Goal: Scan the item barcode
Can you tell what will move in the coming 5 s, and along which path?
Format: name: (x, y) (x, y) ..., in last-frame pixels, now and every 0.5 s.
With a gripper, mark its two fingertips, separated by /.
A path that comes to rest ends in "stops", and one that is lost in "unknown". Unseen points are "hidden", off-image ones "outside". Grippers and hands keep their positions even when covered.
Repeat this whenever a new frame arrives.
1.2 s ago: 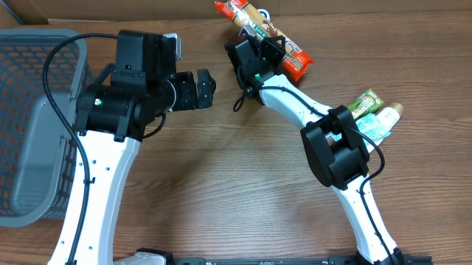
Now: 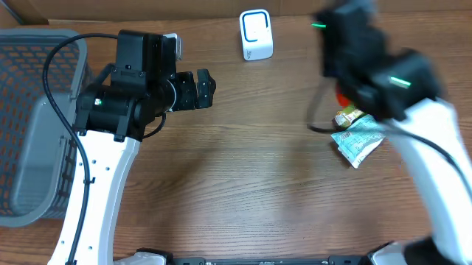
orange spaghetti packet: (372, 46) (415, 84) (411, 118) (412, 130) stops
left gripper: (214, 82)/(212, 91) (214, 82)/(212, 91) (214, 82)/(212, 91) (214, 82)/(212, 91) (214, 82)/(212, 91) (214, 82)/(212, 91) (214, 82)/(212, 91) (214, 82)/(212, 91) (214, 82)/(212, 91) (196, 95)/(207, 105) (166, 117)/(199, 127)
right gripper: (358, 43)/(382, 57) (397, 77)/(418, 92) (387, 106)/(404, 124) (375, 129)/(406, 139) (372, 144)/(421, 145) (379, 146)/(434, 141) (351, 149)/(397, 138) (339, 153)/(380, 144) stops

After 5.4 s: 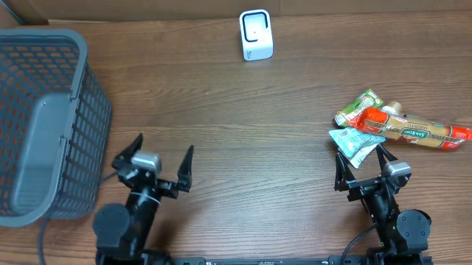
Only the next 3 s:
left gripper: (142, 134)/(192, 145) (147, 140)/(196, 151) (153, 147)/(199, 158) stops

